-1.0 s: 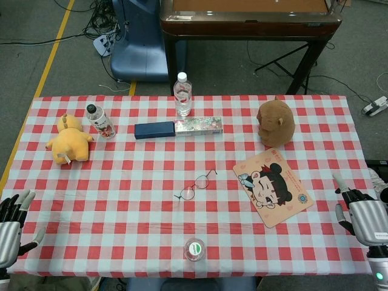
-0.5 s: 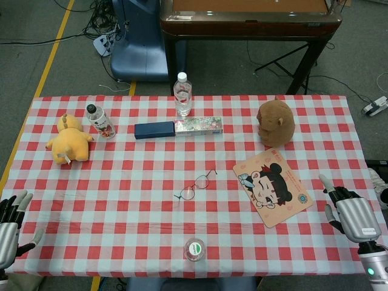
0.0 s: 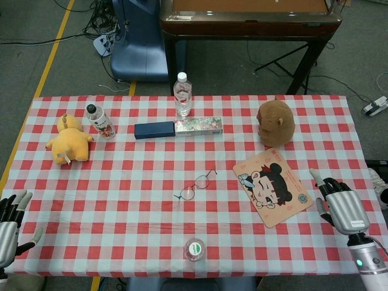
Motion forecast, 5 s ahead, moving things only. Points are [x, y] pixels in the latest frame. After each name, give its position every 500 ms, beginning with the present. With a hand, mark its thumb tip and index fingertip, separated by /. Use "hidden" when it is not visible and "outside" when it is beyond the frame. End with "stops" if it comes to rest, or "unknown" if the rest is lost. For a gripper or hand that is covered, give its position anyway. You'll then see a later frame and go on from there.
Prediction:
left robot hand: [41, 228]/[31, 193] [37, 230]/[27, 194] [32, 232]/[19, 197] [24, 235]/[11, 201] stops
right robot hand: [318, 199]/[312, 170] [262, 185]/[251, 163] [227, 187]/[212, 166] [212, 195]/[196, 176] [208, 199]/[193, 180] [203, 214]/[183, 196] [186, 218]/[166, 203] [195, 204]/[179, 185] [202, 201]/[186, 182] [204, 202]/[189, 183] [210, 197]/[193, 176]

